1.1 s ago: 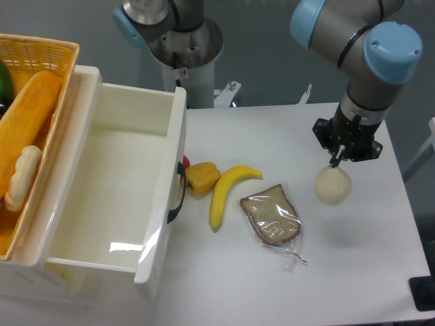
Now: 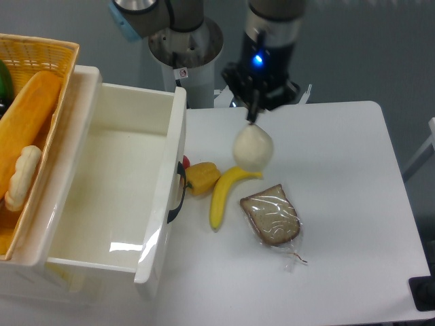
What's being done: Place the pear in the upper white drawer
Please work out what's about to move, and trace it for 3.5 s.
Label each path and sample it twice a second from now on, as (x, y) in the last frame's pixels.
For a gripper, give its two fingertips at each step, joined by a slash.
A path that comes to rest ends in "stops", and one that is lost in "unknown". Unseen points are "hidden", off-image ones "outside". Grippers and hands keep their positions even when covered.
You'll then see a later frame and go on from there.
pale cream pear: (253, 147) (191, 136) (135, 149) (114, 169) (114, 192) (117, 202) stops
gripper: (250, 115)/(250, 115) (186, 92)/(186, 92) (135, 114)/(135, 114) (114, 141)/(114, 141) (117, 159)/(112, 155) (127, 167)/(104, 147) (163, 160)/(124, 134) (256, 148)/(210, 132)

